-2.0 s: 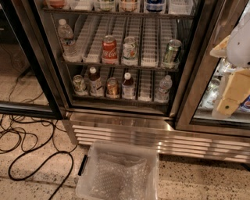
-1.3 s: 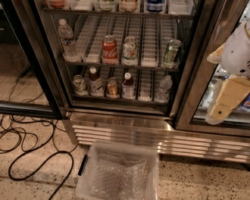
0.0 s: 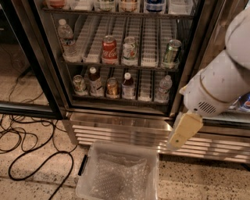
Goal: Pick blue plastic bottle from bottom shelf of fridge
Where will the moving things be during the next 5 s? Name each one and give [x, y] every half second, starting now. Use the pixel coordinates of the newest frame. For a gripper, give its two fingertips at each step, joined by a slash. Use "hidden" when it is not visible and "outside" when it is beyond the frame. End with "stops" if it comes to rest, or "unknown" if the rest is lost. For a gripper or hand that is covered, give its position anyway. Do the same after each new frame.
robot gripper: [171, 148]/[180, 92] [139, 161]/[155, 107] [126, 162]/[145, 111] [112, 161]/[132, 115] [97, 155]/[120, 114] [86, 151]/[110, 115] [81, 155]/[107, 119] [76, 151]/[103, 122] [73, 147]/[102, 123] [71, 138]/[102, 121] [73, 127]/[105, 116]

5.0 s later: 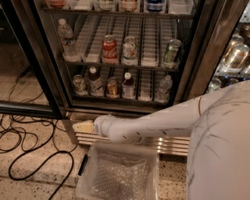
robot gripper: [73, 127]/[105, 116] [72, 126]/[106, 114] [71, 124]/[107, 112] [71, 119]/[107, 109] [71, 115]/[107, 105] [73, 110]/[107, 102] [77, 102]/[106, 98] [79, 100]/[106, 97] [81, 97]/[107, 95] [83, 93]/[108, 93] [84, 91]/[108, 91]

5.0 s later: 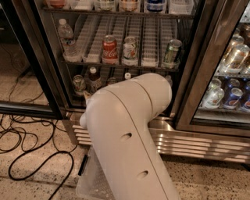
robot gripper: [84, 91]/[108, 91] [82, 91]/[106, 90] [80, 91]/[105, 90] [81, 90]/[106, 90] [83, 92]/[107, 91] [84, 93]/[108, 91] [84, 91]/[107, 89] [86, 87]/[104, 84] [87, 86]/[104, 84] [88, 84]/[105, 82] [88, 83]/[105, 82]

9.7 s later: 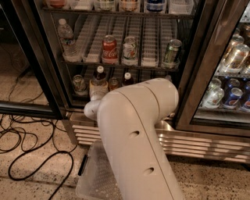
plastic bottle with blue label and dark drink: [99, 81] [99, 82] [98, 83] [97, 83] [95, 84] [96, 88] [97, 92] [98, 102] [100, 111] [102, 119] [104, 128]
robot gripper: [90, 80]/[107, 82] [90, 81]/[108, 83] [90, 81]/[107, 83] [89, 81]/[106, 84] [86, 83]/[104, 86] [87, 88]/[105, 92] [87, 93]/[105, 97] [89, 103]/[107, 108] [91, 110]/[107, 117] [93, 116]/[109, 125] [95, 123]/[110, 134]

